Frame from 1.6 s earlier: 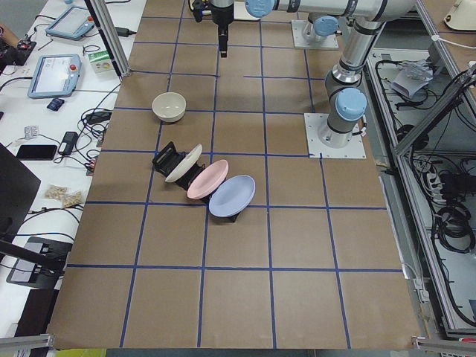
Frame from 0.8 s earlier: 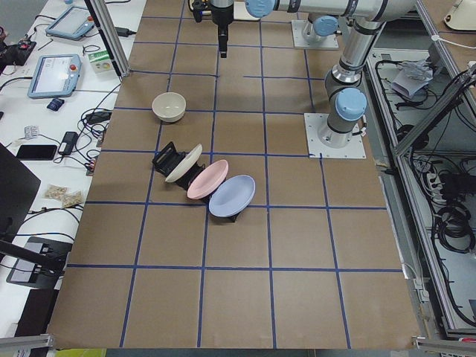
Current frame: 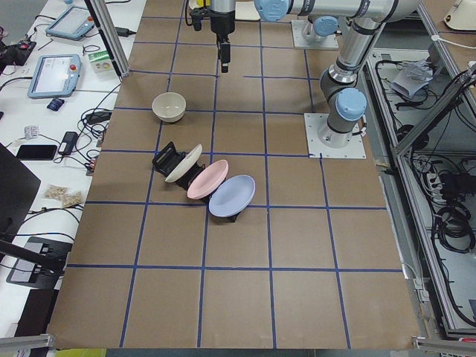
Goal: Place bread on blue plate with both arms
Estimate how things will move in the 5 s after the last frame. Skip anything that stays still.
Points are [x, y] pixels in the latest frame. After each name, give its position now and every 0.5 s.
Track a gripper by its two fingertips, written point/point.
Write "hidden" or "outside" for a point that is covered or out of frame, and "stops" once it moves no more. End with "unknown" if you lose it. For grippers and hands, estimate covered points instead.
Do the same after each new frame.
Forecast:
right gripper: [225, 72]/[225, 68] [231, 112]/[227, 108] [238, 152]/[230, 147] [244, 192]/[233, 186] [242, 203]/[232, 197] [240, 210]/[231, 204] [239, 209]/[233, 205] [239, 208]/[235, 205] [240, 207]/[236, 204] [242, 206]/[238, 203] [248, 204]/[244, 201]

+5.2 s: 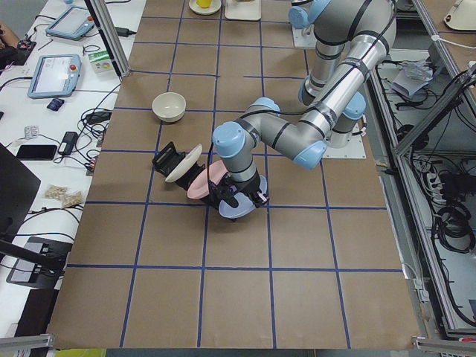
blue plate: [243, 196] [247, 190] [243, 171] [224, 123] [215, 95] [213, 80] [213, 70] [214, 71] stops
right gripper: [251, 204]/[247, 201] [255, 195]/[252, 192] [252, 177]/[249, 174] [231, 140]/[229, 137] [219, 116]/[218, 113] [214, 100]/[214, 98] [211, 90]/[211, 88] [209, 90]/[209, 87] [208, 91]/[208, 87] [208, 82]/[208, 78] [216, 68]/[216, 65]
left gripper: outside outside outside outside outside outside [224, 13]/[226, 10] [220, 27]/[221, 23] [215, 40]/[215, 36] [213, 50]/[213, 46] [212, 59]/[212, 55]

